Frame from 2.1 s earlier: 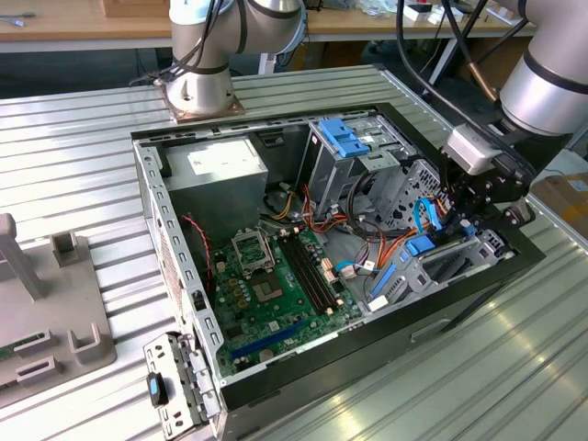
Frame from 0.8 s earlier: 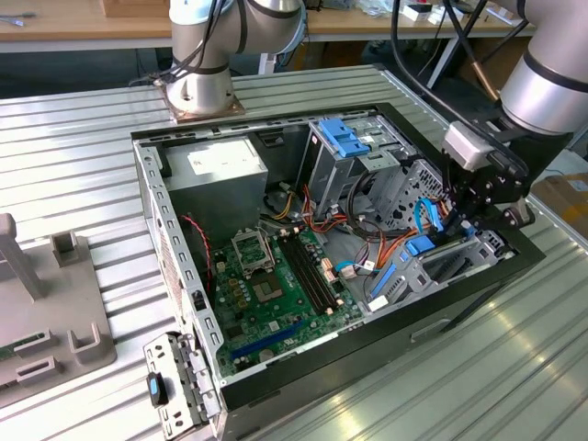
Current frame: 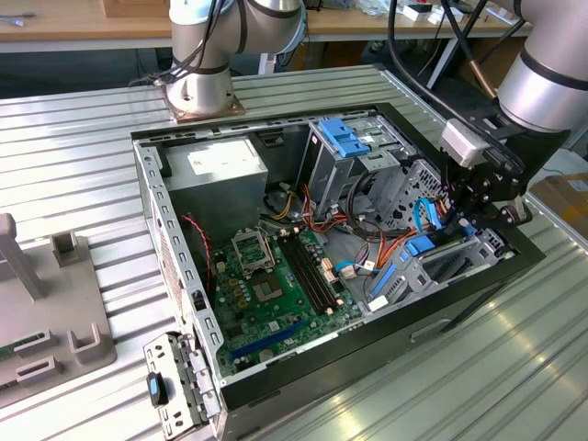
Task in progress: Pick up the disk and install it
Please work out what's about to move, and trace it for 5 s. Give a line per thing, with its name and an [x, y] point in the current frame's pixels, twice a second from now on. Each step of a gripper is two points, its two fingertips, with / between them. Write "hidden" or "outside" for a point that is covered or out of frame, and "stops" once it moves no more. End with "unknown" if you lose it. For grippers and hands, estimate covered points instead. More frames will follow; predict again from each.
black two-finger gripper: [442, 227]/[447, 231] [441, 226]/[447, 230] [441, 226]/[447, 230] [441, 227]/[447, 231] [442, 229]/[447, 233] [442, 229]/[448, 233] [444, 228]/[449, 231] [445, 226]/[450, 230] [446, 223]/[452, 227] [447, 212]/[456, 219] [448, 200]/[459, 210]

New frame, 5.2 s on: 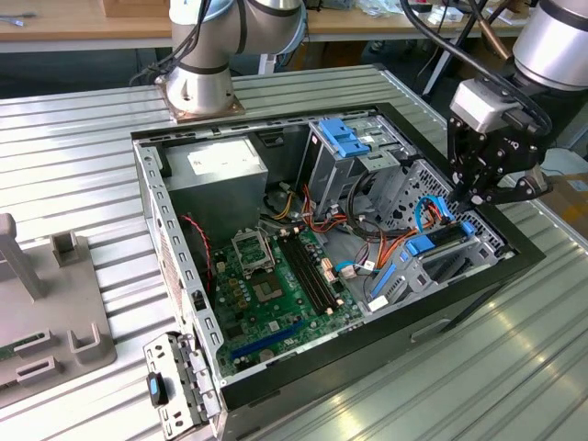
black two-finger gripper: [448, 200]/[459, 210] [447, 200]/[457, 210] [447, 201]/[456, 212] [447, 202]/[456, 212] [447, 202]/[456, 212] [447, 202]/[456, 213] [447, 203]/[457, 213] [446, 207]/[455, 218] [444, 211]/[454, 222] stops

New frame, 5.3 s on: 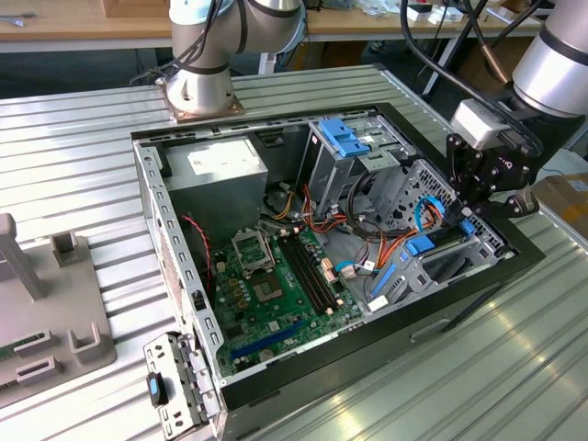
black two-finger gripper: [446, 216]/[451, 221] [441, 211]/[450, 221] [436, 206]/[450, 221] [433, 203]/[447, 220] [431, 204]/[444, 219] [433, 209]/[439, 216] [435, 212]/[441, 218] [437, 214]/[443, 220] [438, 216]/[444, 222] [438, 219]/[444, 224] [439, 221]/[445, 226]

